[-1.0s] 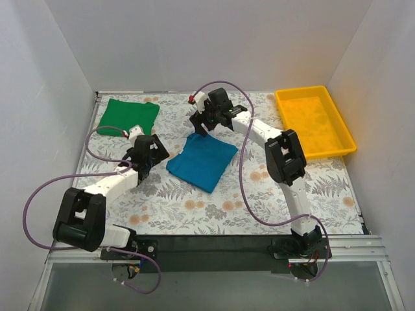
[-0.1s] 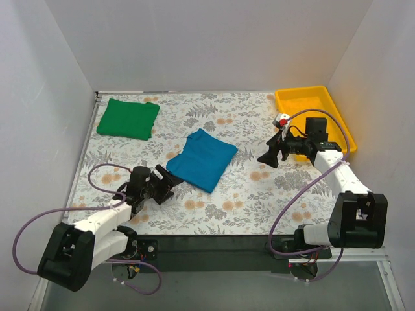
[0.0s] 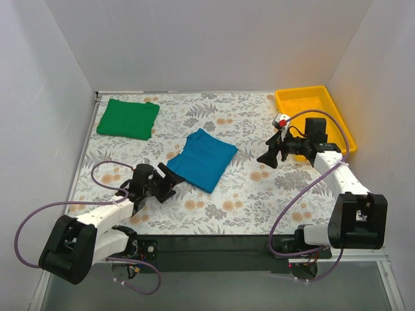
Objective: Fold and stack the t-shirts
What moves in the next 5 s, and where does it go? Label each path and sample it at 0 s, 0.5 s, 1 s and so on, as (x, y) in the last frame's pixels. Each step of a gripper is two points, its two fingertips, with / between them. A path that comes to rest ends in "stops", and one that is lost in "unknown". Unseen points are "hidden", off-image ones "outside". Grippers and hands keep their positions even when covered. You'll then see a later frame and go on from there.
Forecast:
folded blue t-shirt: (202, 161) (202, 161) (202, 161) (206, 159) (206, 159) (210, 157) (215, 156) (203, 155) (174, 142) (157, 124) (150, 116)
robot's left gripper: (175, 191)/(184, 179) (179, 188)/(189, 174) (180, 184)/(188, 170) (180, 173)/(188, 158) (167, 174)/(183, 159) (178, 159)/(189, 149) (188, 156)/(189, 155) (173, 145)/(174, 145) (148, 124)/(150, 124) (141, 103)/(143, 104) (128, 90)/(129, 90)

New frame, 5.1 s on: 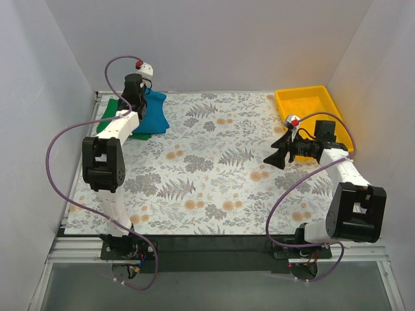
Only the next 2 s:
folded blue t-shirt: (148, 115) (143, 112) (135, 109) stops
robot's left gripper: (126, 89)/(127, 90) (122, 88)/(124, 89) (109, 87)/(114, 88) (106, 88)/(123, 85) (132, 141)/(147, 131)

